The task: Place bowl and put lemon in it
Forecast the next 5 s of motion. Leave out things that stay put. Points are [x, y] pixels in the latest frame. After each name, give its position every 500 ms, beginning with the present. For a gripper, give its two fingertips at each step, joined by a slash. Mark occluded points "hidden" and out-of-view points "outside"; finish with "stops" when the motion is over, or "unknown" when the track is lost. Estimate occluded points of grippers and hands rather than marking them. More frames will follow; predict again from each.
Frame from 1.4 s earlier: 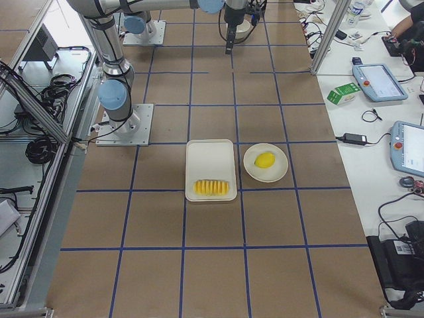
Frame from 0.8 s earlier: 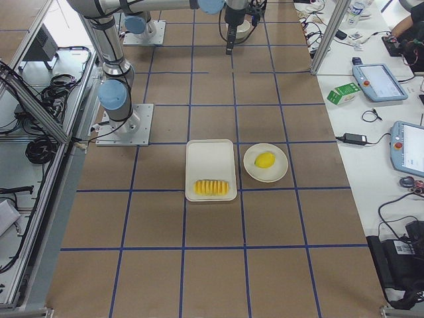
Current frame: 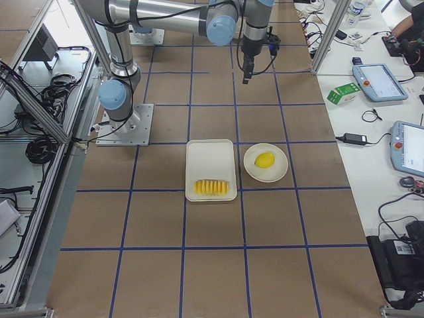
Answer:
white bowl: [238, 28] [238, 28] [238, 28] [238, 28] [240, 27] [238, 37] [236, 51] [233, 63] stops
yellow lemon: [265, 160] [265, 160] [265, 160] [265, 160] [265, 160] [264, 153] [264, 146] [263, 137] [256, 108] [249, 79] [242, 50]
right gripper: [245, 84]/[246, 77] [256, 113]/[254, 104] [267, 142]/[262, 131] [275, 165]/[268, 152] [273, 166]/[267, 155] [272, 159]/[266, 150] [270, 151]/[266, 142] [268, 141]/[265, 134] [260, 112]/[258, 105] [252, 83]/[251, 76] [244, 54]/[244, 47]
left gripper: outside outside outside [238, 27]/[239, 23] [238, 24]/[239, 21] [237, 35]/[237, 32] [235, 47]/[235, 44] [233, 60]/[233, 56] outside outside outside

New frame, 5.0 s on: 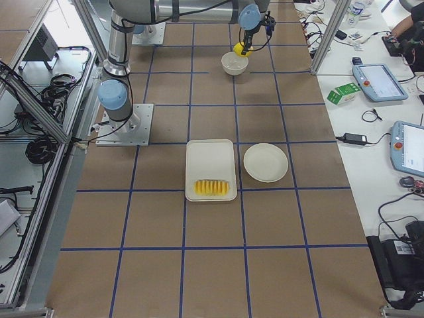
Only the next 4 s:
yellow lemon: [242, 50] [241, 52] [240, 55] [237, 59] [235, 63] stops
right gripper: [244, 54]/[244, 47] [243, 56]/[243, 49] [242, 59]/[242, 53] [239, 62]/[239, 57] [237, 66]/[237, 60] [236, 67]/[236, 60] [236, 67]/[236, 59] [238, 63]/[238, 55] [239, 58]/[240, 52]

